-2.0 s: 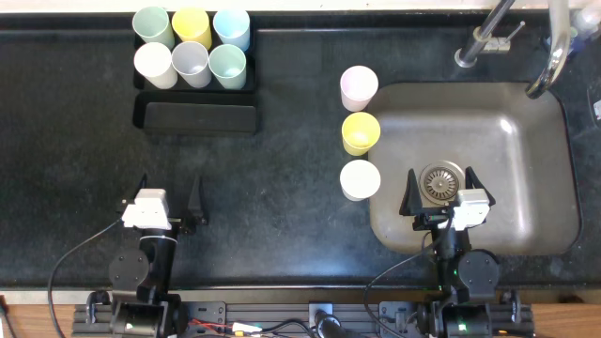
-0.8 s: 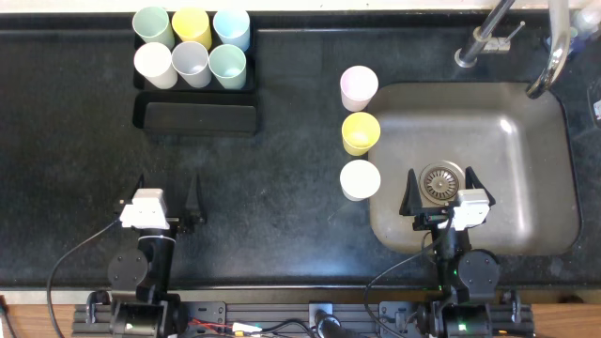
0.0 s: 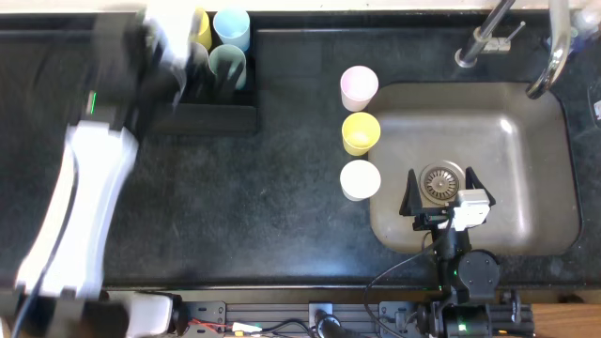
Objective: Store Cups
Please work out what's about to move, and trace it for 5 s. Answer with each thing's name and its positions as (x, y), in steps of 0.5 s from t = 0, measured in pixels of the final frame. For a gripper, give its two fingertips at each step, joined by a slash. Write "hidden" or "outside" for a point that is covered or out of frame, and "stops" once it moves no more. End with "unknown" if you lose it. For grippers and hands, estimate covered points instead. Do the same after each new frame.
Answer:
pink cup: (359, 88) (359, 88) (359, 88) (358, 87) (356, 83) (314, 86) (246, 94) (178, 102) (150, 106) stops
robot's left gripper: (199, 45)/(244, 53) (329, 80)/(377, 92) (310, 76)/(355, 71) (313, 86)/(357, 79) (334, 86)/(339, 85) (295, 51)/(296, 50) (98, 103)/(98, 102) (130, 122)/(130, 122) (134, 117)/(134, 116) (136, 119)/(136, 118) (127, 142)/(147, 104)

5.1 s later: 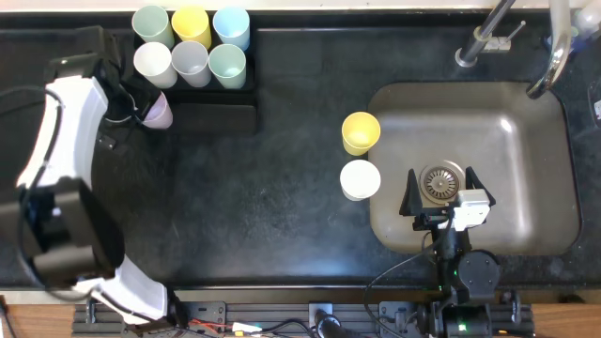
yellow cup: (361, 133) (361, 133) (361, 133) (361, 133) (319, 116) (249, 88) (178, 93) (182, 98) (188, 102) stops
robot's left gripper: (125, 142)/(146, 103) (224, 95)/(271, 75) (323, 141)/(368, 131) (311, 139)/(353, 126) (326, 134)/(338, 130) (253, 87)/(254, 86) (154, 103)/(154, 103) (166, 110)/(166, 109) (173, 109)/(173, 109) (174, 113)/(174, 113) (162, 131)/(184, 93)

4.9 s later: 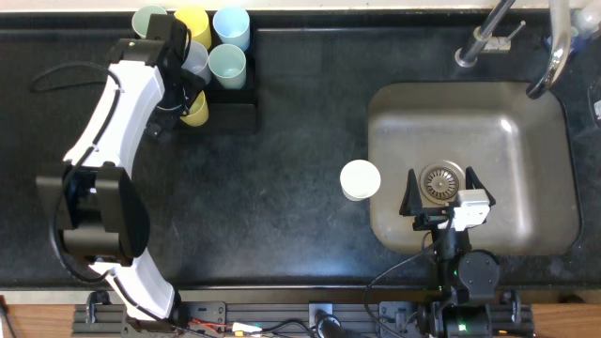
robot's left gripper: (163, 131)/(185, 94) (121, 186)/(150, 138) (109, 159)/(165, 152) (142, 170)/(194, 174) stops
robot's right gripper: (413, 170)/(465, 167) (413, 170)/(466, 167) (413, 170)/(465, 167) (413, 170)/(466, 167) (413, 170)/(465, 167) (413, 170)/(466, 167) (413, 170)/(465, 167) (427, 160)/(487, 156) (387, 166)/(437, 152) (375, 177)/(414, 153) (368, 175)/(404, 151)

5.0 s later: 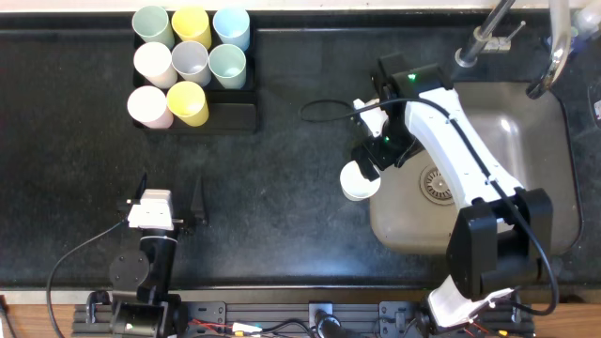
white cup: (360, 180) (357, 180) (330, 150) (267, 76) (237, 95) (237, 106) stops
robot's right gripper: (368, 175)/(404, 151) (378, 167)/(387, 161) (376, 167)/(376, 167) (285, 65)/(285, 65) (251, 80)/(251, 80) (252, 91)/(252, 91) (254, 100)/(254, 100) (241, 118)/(267, 86) (240, 102)/(269, 69) (292, 51)/(338, 26) (447, 94)/(517, 93)

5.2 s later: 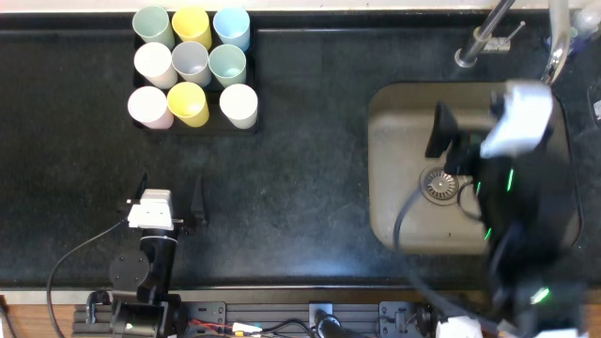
robot's right gripper: (441, 108)/(508, 109) (429, 164)/(484, 168) (426, 167)/(479, 171) stops

